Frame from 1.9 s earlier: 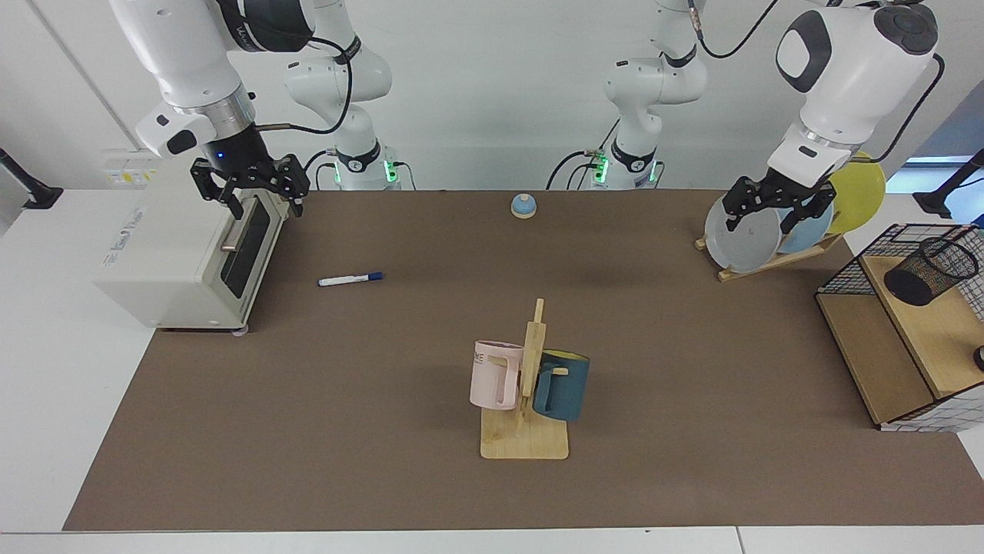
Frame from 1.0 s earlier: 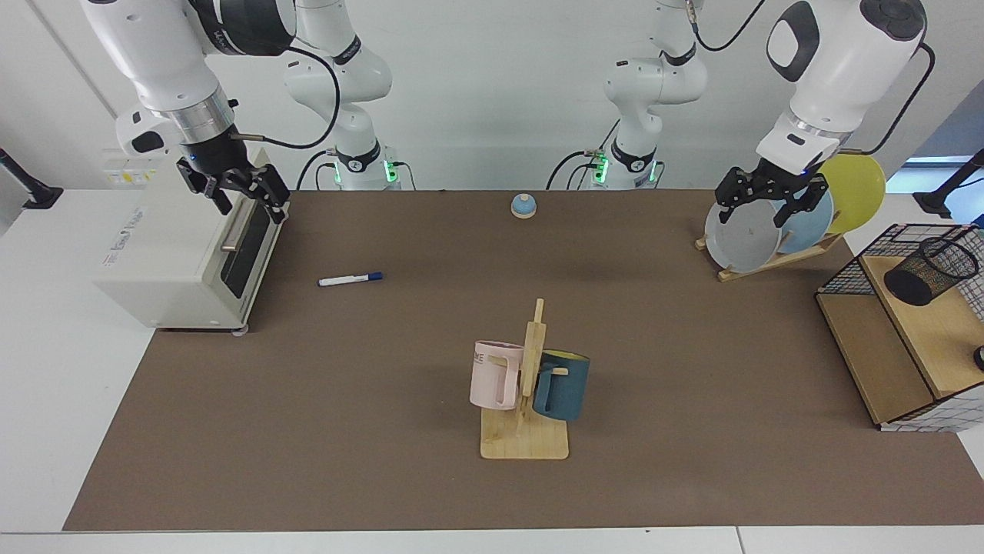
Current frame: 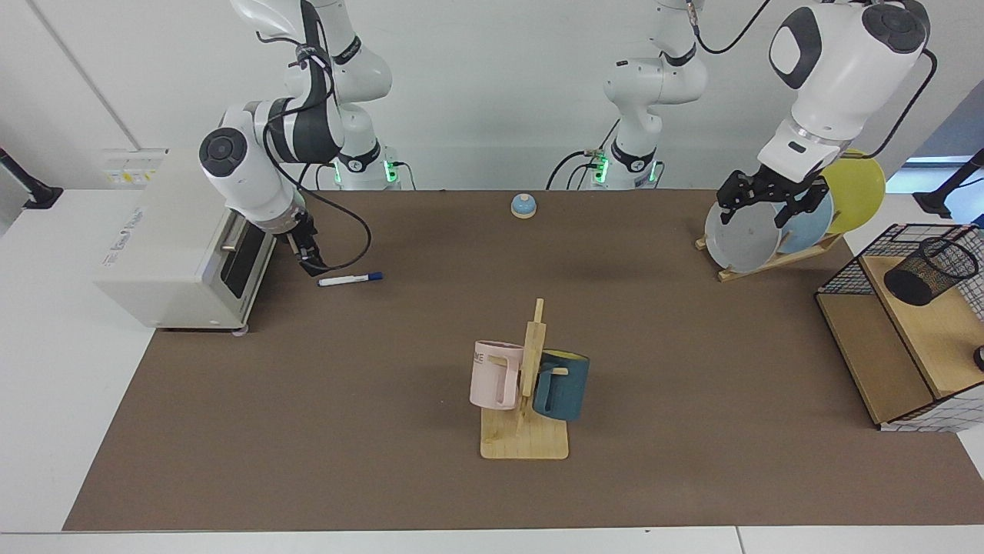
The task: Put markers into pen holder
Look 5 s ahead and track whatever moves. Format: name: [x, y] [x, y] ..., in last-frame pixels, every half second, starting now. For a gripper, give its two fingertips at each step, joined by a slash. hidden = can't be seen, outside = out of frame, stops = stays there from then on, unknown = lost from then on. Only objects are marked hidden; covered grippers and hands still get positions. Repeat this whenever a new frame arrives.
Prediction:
white marker with blue cap: [351, 279] [351, 279] [351, 279] [351, 279] [351, 278] [356, 274] [393, 257] [462, 232] [532, 217] [565, 229] [589, 234]
robot's left gripper: [726, 222]/[777, 225] [726, 227]/[778, 230] [725, 236]/[776, 241] [724, 244]/[776, 251] [725, 242]/[777, 253] [727, 237]/[778, 257] [729, 232]/[772, 263] [713, 229]/[733, 268] [679, 228]/[686, 266] [638, 217]/[641, 254] [621, 215]/[620, 249]
robot's right gripper: [313, 236]/[324, 270] [326, 252]/[328, 286] [327, 262]/[329, 296] [328, 265]/[331, 298] [329, 277]/[332, 292] [333, 278]/[334, 284] [365, 264]/[366, 270] [440, 238]/[441, 245] [511, 222]/[510, 229] [545, 237]/[543, 244] [562, 237]/[560, 244]

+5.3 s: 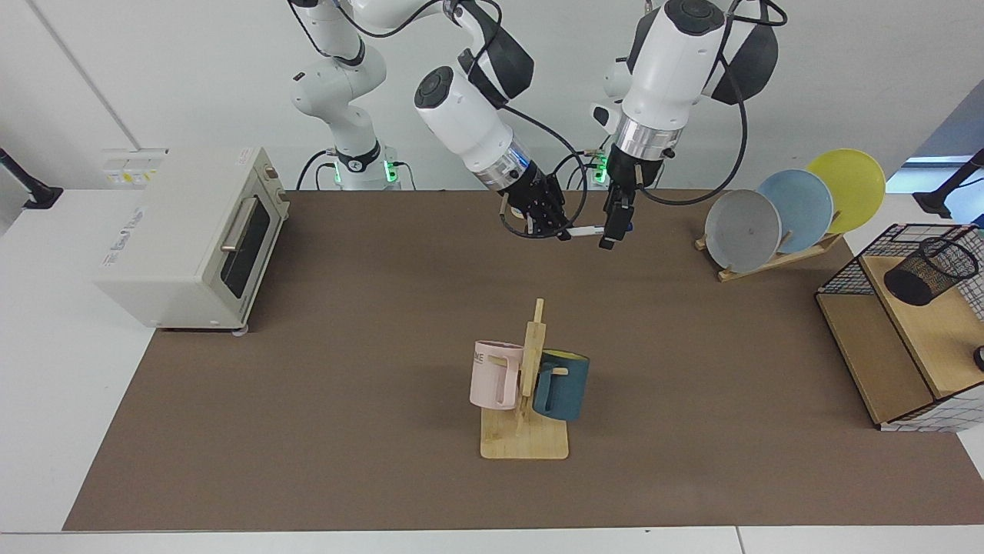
white marker with blue cap: [595, 231] [595, 231] [597, 229] [612, 230] [670, 238] [758, 239] [853, 227] [929, 222] [956, 242] [948, 256] [933, 257]
robot's left gripper: [607, 214]/[604, 247] [603, 224]/[600, 248] [602, 233]/[601, 240] [612, 232]/[611, 239] [681, 239]/[683, 246] [783, 236]/[787, 243] [881, 211]/[887, 219] [963, 201]/[971, 209] outside outside [981, 214]/outside
robot's right gripper: [569, 231]/[567, 238] [569, 232]/[567, 239] [570, 230]/[568, 237] [542, 221]/[547, 246] [424, 213]/[456, 235] [310, 195]/[353, 202] [241, 179]/[292, 177] [236, 173]/[290, 171] stops

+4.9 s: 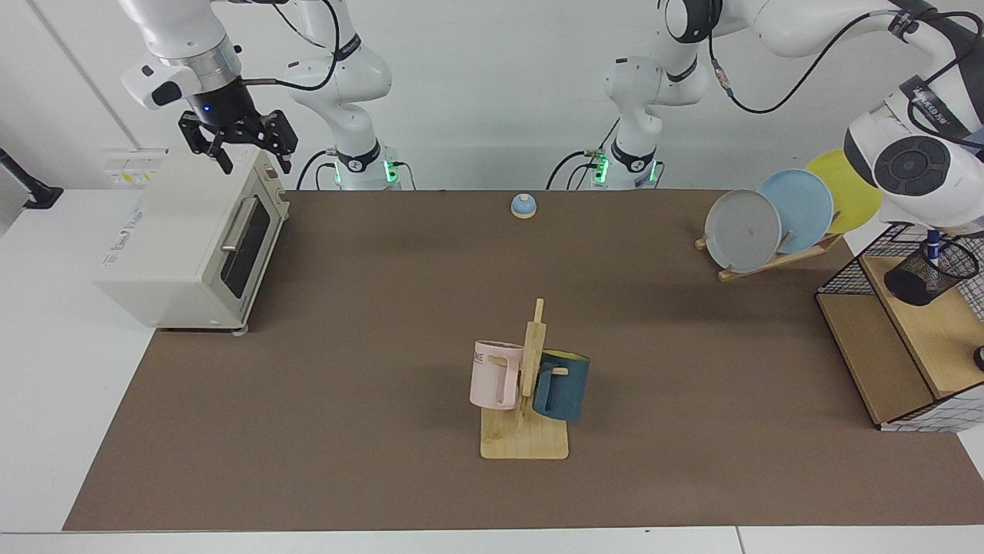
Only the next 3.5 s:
robot's left gripper: outside [887, 240]/[932, 277] [764, 255]/[809, 288] [721, 258]/[771, 269] [718, 249]/[767, 251] [723, 219]/[775, 221] [733, 210]/[787, 211] [732, 212]/[785, 217]

